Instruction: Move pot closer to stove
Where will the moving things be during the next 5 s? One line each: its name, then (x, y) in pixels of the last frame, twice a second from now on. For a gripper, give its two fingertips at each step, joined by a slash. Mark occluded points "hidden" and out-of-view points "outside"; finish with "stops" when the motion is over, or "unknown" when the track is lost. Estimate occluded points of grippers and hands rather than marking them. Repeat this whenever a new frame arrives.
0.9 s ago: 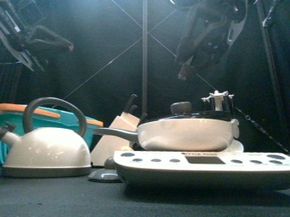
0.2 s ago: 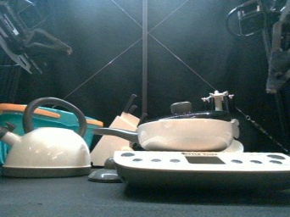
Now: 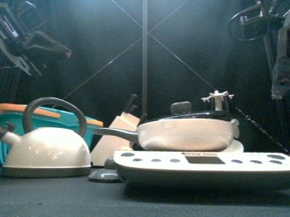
left gripper: (70, 53)/(68, 56) (72, 53)/(79, 68) (89, 57)/(97, 75) (94, 58)/(101, 76) (95, 59)/(101, 76) (95, 59)/(101, 76) (94, 60)/(100, 77) (93, 61)/(100, 78) stops
right gripper: (275, 98)/(281, 96) (278, 110)/(283, 107) (279, 115)/(285, 112) (281, 117)/(287, 115) outside outside outside outside outside outside outside

